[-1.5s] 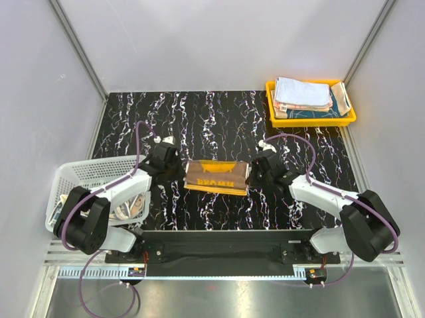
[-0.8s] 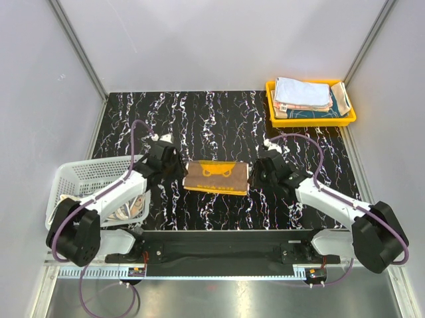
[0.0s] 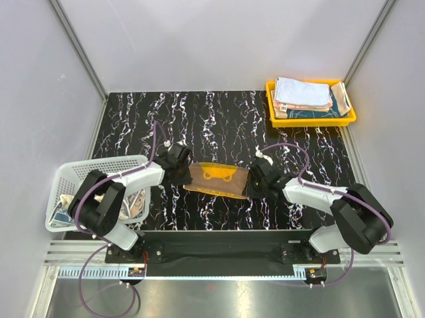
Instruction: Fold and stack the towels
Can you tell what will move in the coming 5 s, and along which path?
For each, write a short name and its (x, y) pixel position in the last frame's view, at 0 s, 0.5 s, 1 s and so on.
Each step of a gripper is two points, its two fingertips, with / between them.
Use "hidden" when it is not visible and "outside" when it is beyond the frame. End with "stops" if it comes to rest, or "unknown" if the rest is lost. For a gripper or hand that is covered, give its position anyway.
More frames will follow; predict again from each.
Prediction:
brown and yellow towel: (216, 180) (216, 180) (216, 181) (216, 180) (222, 173) (237, 151) (261, 109) (265, 89) (268, 87) (273, 77) (277, 76)
robot's left gripper: (187, 182)/(191, 181) (190, 166)/(197, 166) (214, 183)/(219, 184) (214, 189)/(219, 189) (216, 180)/(222, 180) (189, 139)/(195, 138) (174, 151)/(181, 150) (172, 149)/(179, 149) (172, 150)/(179, 150) stops
robot's right gripper: (243, 193)/(247, 194) (248, 184)/(254, 185) (244, 186)/(254, 188) (238, 181)/(246, 183) (243, 181)/(243, 181) (251, 145)/(251, 145) (276, 98)/(276, 98) (277, 76)/(277, 76) (279, 72)/(279, 72) (285, 58)/(285, 58) (289, 60)/(289, 60)

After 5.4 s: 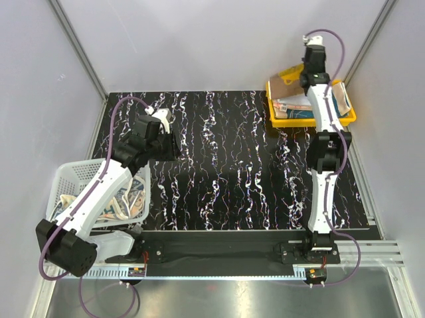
brown and yellow towel: (294, 81) (299, 90) stops
striped RABBIT print towel: (109, 201) (109, 201) (109, 201) (109, 201) (109, 201) (110, 199) (108, 172) (112, 167) (120, 181) stops
blue patterned towel: (90, 210) (90, 210) (90, 210) (90, 210) (90, 210) (90, 208) (100, 186) (107, 179) (108, 185) stops
robot's left gripper: (175, 153)/(181, 153) (175, 155)/(181, 155) (175, 155)/(181, 155) (140, 152)/(158, 145) (111, 193)/(122, 177) (116, 195)/(118, 192) (96, 156)/(96, 156) (104, 157)/(104, 157) (112, 169)/(124, 157) (107, 176)/(116, 164) (113, 166)/(114, 165)
robot's right gripper: (319, 72)/(319, 72) (308, 96)/(326, 98) (310, 83)/(329, 88) (267, 94)/(288, 99) (226, 147)/(246, 146) (225, 150)/(244, 149) (225, 147)/(244, 146) (224, 145)/(244, 144) stops

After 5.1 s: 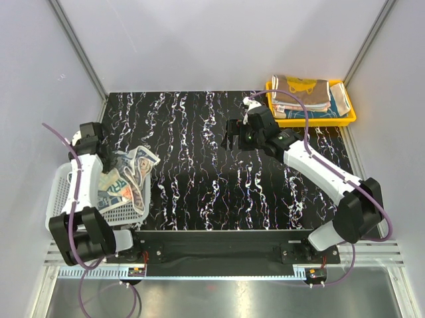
striped RABBIT print towel: (120, 179) (116, 158) (159, 126) (165, 132) (166, 135) (166, 135) (170, 136) (192, 138) (210, 145) (207, 151) (215, 153)
robot's left gripper: (113, 166)/(113, 166) (87, 109)/(87, 109) (163, 68)/(163, 68) (172, 65)/(172, 65) (175, 69)/(175, 69) (175, 70)/(175, 70) (170, 71)/(170, 71) (166, 89)/(166, 89) (163, 103)/(163, 103) (165, 117)/(165, 117) (182, 110)/(182, 110)
robot's right gripper: (222, 145)/(242, 144) (221, 140)/(241, 139) (219, 126)/(238, 124) (183, 142)/(203, 129) (174, 139)/(195, 128) (171, 133)/(189, 125) (191, 127)/(191, 127) (227, 99)/(227, 99) (234, 110)/(234, 110) (240, 127)/(240, 127) (249, 109)/(249, 109)

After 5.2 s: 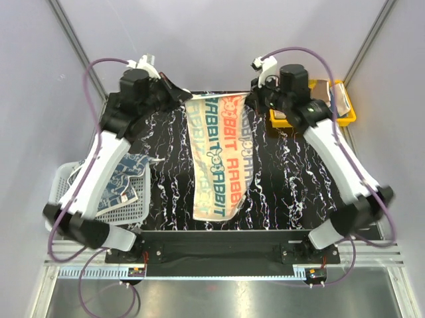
striped RABBIT print towel: (219, 154) (216, 146) (211, 143) (204, 144) (200, 145) (200, 145) (206, 146) (213, 146) (217, 139) (216, 132) (217, 141)
robot's left gripper: (190, 94)/(190, 94) (195, 97)/(195, 97) (187, 92)/(187, 92) (173, 93)/(173, 93) (166, 102)/(166, 102) (164, 110)/(164, 110) (164, 100)/(164, 100) (165, 119)/(165, 119) (183, 91)/(183, 91) (187, 97)/(187, 97) (190, 138)/(190, 138)
robot's right gripper: (245, 100)/(245, 100) (238, 102)/(238, 102) (232, 96)/(232, 96) (220, 92)/(220, 92) (219, 90)/(219, 90) (221, 104)/(221, 104) (231, 90)/(231, 90) (254, 113)/(254, 113) (254, 91)/(254, 91) (247, 94)/(247, 94) (247, 138)/(247, 138)

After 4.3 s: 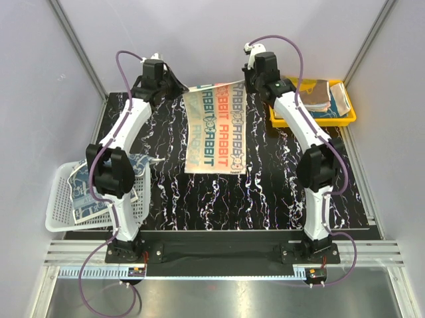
striped RABBIT print towel: (216, 129) (217, 138) (217, 146) (217, 149) (217, 149) (217, 149) (217, 152) stops
robot's left gripper: (186, 89)/(186, 89) (188, 129)/(188, 129) (191, 142)/(191, 142) (190, 135)/(190, 135) (187, 151)/(187, 151) (188, 155)/(188, 155) (186, 168)/(189, 167) (179, 152)/(187, 148) (179, 127)/(186, 124) (188, 130)/(194, 127) (191, 128)/(194, 126)
robot's right gripper: (248, 84)/(248, 84) (246, 129)/(246, 129) (248, 143)/(248, 143) (250, 134)/(250, 134) (246, 153)/(246, 153) (247, 156)/(247, 156) (250, 164)/(254, 164) (250, 151)/(258, 152) (249, 128)/(255, 129) (244, 134)/(251, 135) (245, 133)/(248, 134)

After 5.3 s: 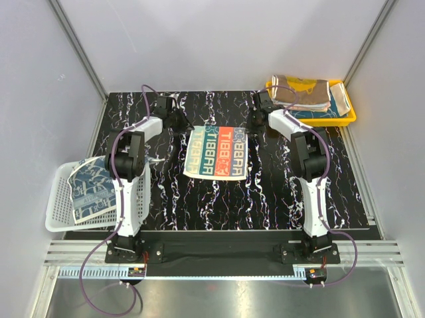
striped RABBIT print towel: (217, 153) (221, 147) (222, 145) (222, 145) (222, 150) (223, 161) (224, 168) (226, 166) (226, 163) stops
robot's left gripper: (192, 128)/(193, 128) (193, 122)/(193, 122) (189, 127)/(195, 122) (190, 135)/(197, 130) (193, 157)/(200, 154) (187, 176)/(197, 172) (191, 148)/(201, 145) (194, 144)/(204, 142) (193, 140)/(203, 138) (195, 138)/(203, 136) (196, 137)/(200, 136)
robot's right gripper: (246, 133)/(246, 133) (250, 120)/(250, 120) (248, 123)/(256, 127) (247, 133)/(255, 135) (246, 157)/(253, 158) (251, 173)/(261, 174) (253, 148)/(262, 150) (253, 145)/(261, 146) (252, 142)/(259, 143) (251, 141)/(257, 141) (252, 138)/(255, 138)

